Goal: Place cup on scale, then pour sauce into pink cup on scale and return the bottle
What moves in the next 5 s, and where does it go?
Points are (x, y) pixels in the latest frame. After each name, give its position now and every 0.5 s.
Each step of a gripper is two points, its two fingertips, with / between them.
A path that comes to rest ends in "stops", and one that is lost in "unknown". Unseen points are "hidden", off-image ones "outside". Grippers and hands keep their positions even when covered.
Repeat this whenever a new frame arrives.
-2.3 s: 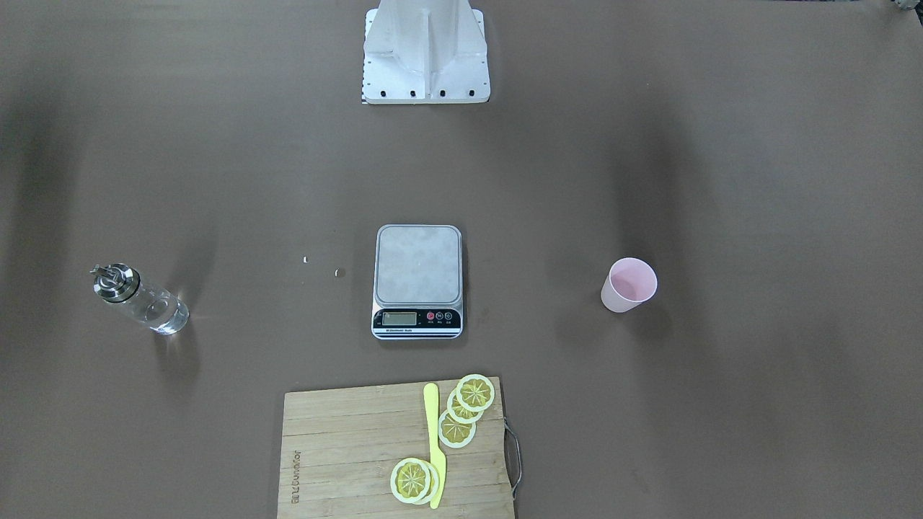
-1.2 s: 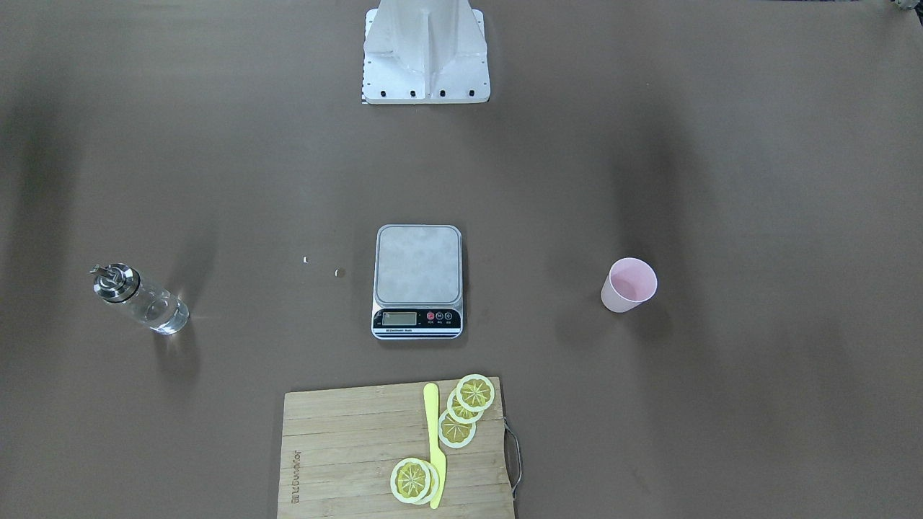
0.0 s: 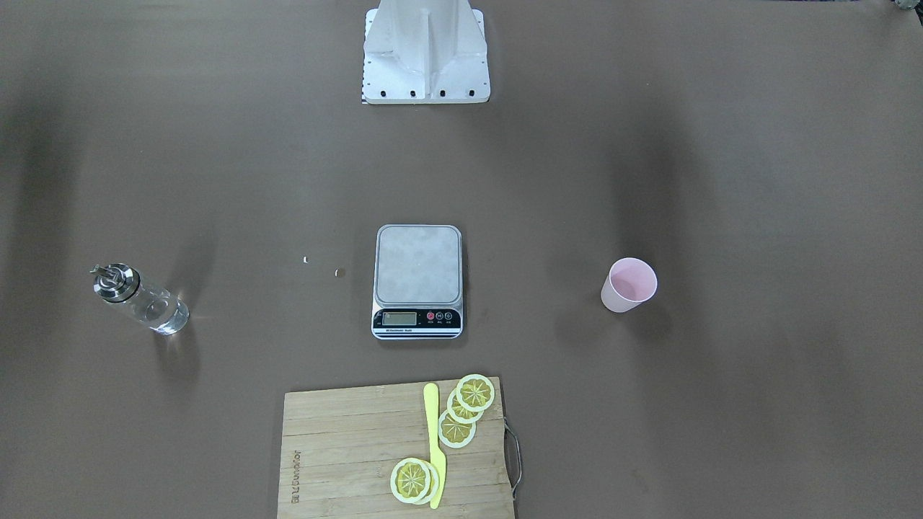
robot's left gripper: outside outside outside outside outside (889, 264)/(832, 263) (757, 268)/(704, 273) (700, 263)/(649, 266) (680, 271)/(630, 275) (672, 278)/(633, 282) (657, 280)/(640, 281)

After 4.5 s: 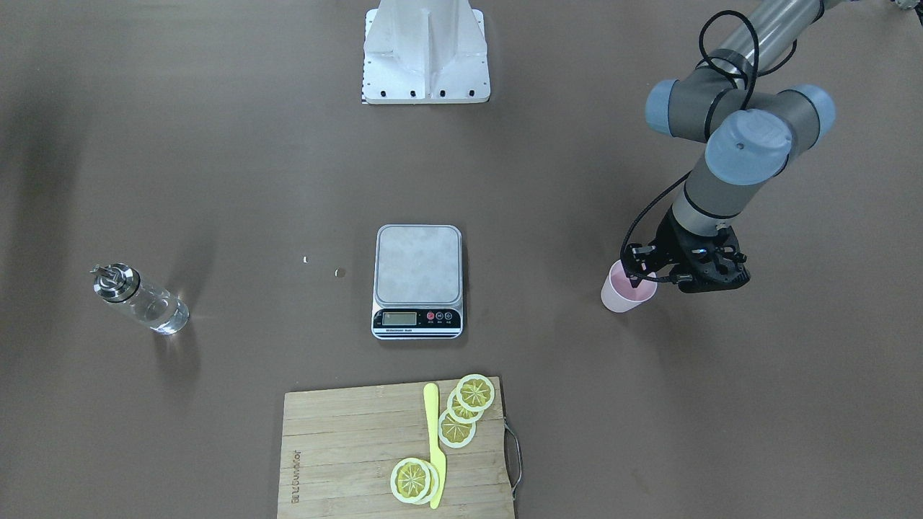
pink plastic cup: (629, 284) (628, 283) (628, 283) (633, 284) (596, 278) (514, 266) (435, 254) (420, 251) stops
robot's left gripper: (673, 278)/(632, 282) (659, 280)/(639, 281) (653, 278)/(652, 278) (666, 280)/(665, 280) (611, 263)/(609, 264) (505, 243)/(503, 244) (457, 246)/(456, 247) (442, 238)/(441, 239) (440, 235)/(439, 235) (440, 237)/(438, 238) (462, 229)/(429, 241)

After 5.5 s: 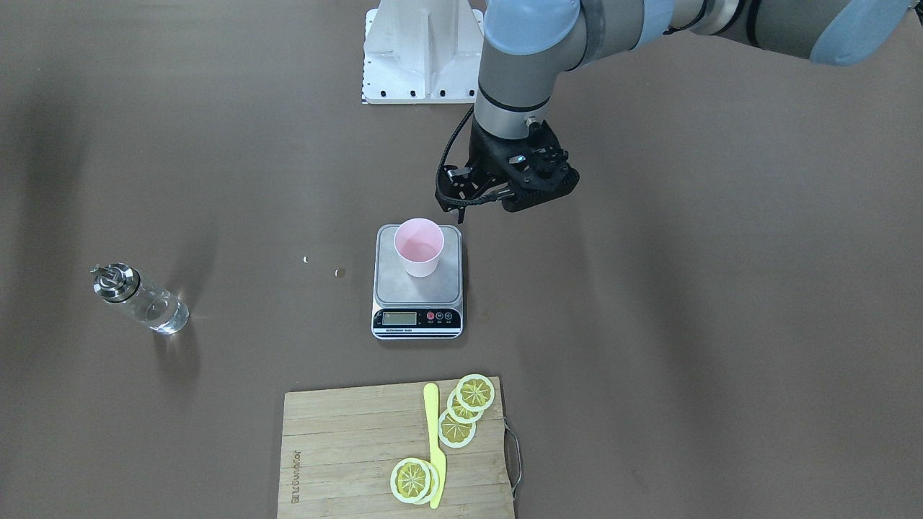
robot's left gripper: (519, 198)/(464, 215) (614, 191)/(556, 207) (652, 195)/(593, 210) (656, 198)/(599, 213) (659, 200)/(601, 215) (659, 202)/(601, 216) (658, 207)/(600, 221) (657, 212)/(600, 226) (658, 216)/(601, 230) (658, 221)/(601, 235) (658, 223)/(602, 237)
robot's right gripper: outside outside outside (36, 150)/outside (100, 157)/(38, 174) (112, 174)/(46, 188) (133, 204)/(70, 216) (140, 213)/(75, 223) (155, 230)/(93, 241) (160, 238)/(99, 250) (166, 248)/(105, 261)

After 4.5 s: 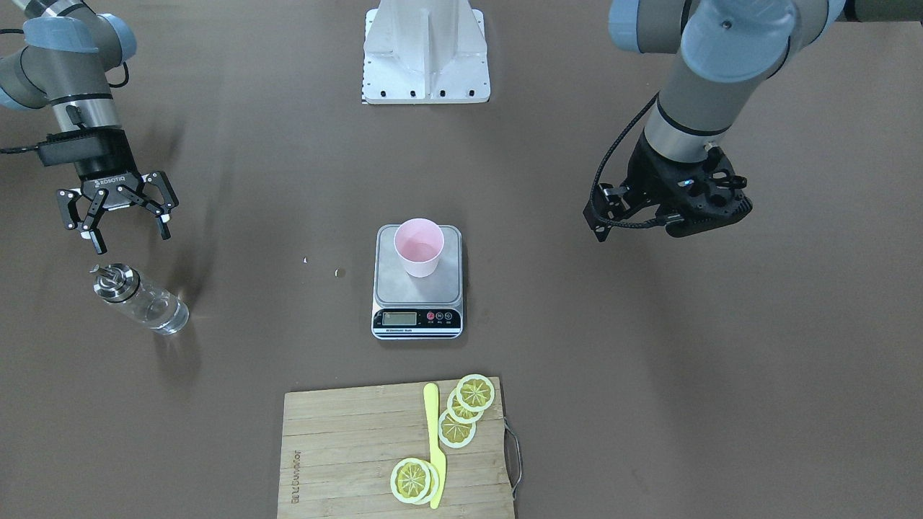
robot's right gripper: (159, 237)/(99, 249) (166, 248)/(105, 260) (153, 263)/(90, 274) (154, 276)/(90, 287) (153, 282)/(87, 293) (161, 284)/(96, 296) (172, 283)/(109, 297) (169, 286)/(105, 300) (168, 290)/(105, 304) (166, 292)/(104, 306) (167, 298)/(105, 311)

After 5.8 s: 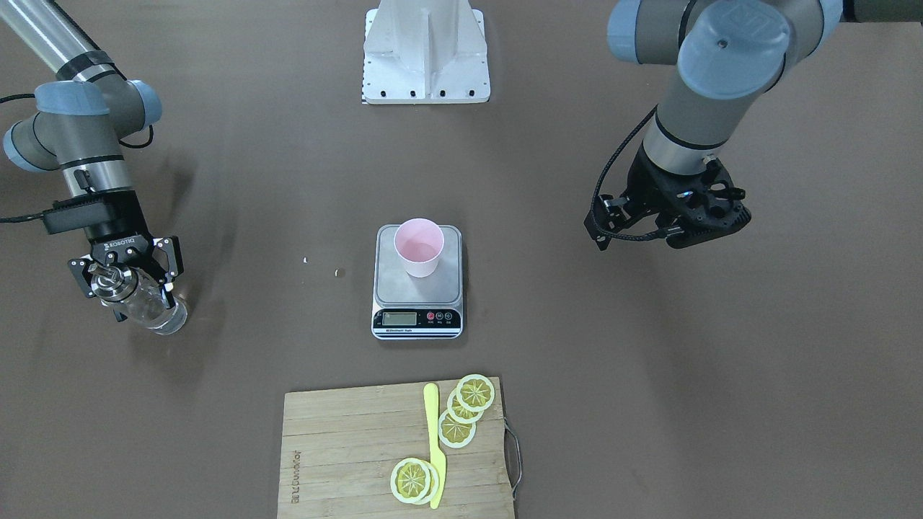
clear glass bottle with metal spout: (140, 298) (141, 289) (147, 277) (200, 248) (246, 226) (262, 230) (278, 234) (288, 238) (292, 242) (296, 245) (299, 245)
robot's left gripper: (658, 228)/(602, 243) (659, 227)/(604, 243) (665, 229)/(609, 245) (674, 231)/(619, 248) (681, 234)/(626, 251) (688, 240)/(635, 257) (691, 244)/(639, 260) (693, 245)/(641, 261) (697, 245)/(645, 262) (715, 248)/(663, 265) (723, 249)/(671, 266)
robot's right gripper: (162, 307)/(119, 317) (127, 311)/(77, 322) (172, 294)/(115, 296) (238, 261)/(188, 254) (249, 244)/(210, 230) (270, 250)/(239, 234) (280, 253)/(255, 235) (284, 260)/(264, 241) (281, 264)/(265, 242) (290, 267)/(277, 243) (293, 269)/(281, 243)

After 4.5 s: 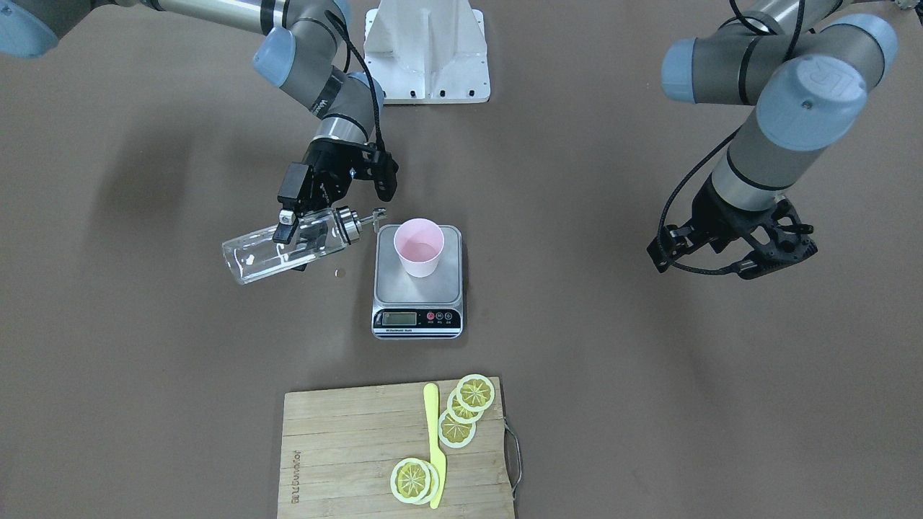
clear glass bottle with metal spout: (296, 245) (299, 245) (302, 245) (303, 244) (304, 246) (302, 258) (281, 259) (257, 259) (229, 263) (179, 285) (128, 307)
robot's left gripper: (713, 248)/(661, 265) (723, 249)/(671, 266) (724, 250)/(672, 267) (727, 251)/(675, 268) (728, 254)/(677, 271) (729, 256)/(678, 273) (729, 256)/(678, 273) (732, 257)/(681, 274) (739, 259)/(687, 276) (737, 259)/(683, 276) (734, 256)/(681, 272)
robot's right gripper: (290, 267)/(276, 243) (293, 269)/(281, 243) (295, 269)/(284, 241) (297, 268)/(286, 238) (300, 269)/(286, 239) (301, 282)/(279, 256) (311, 283)/(279, 264) (297, 278)/(253, 265) (244, 284)/(189, 277) (167, 306)/(110, 302) (122, 326)/(75, 320)

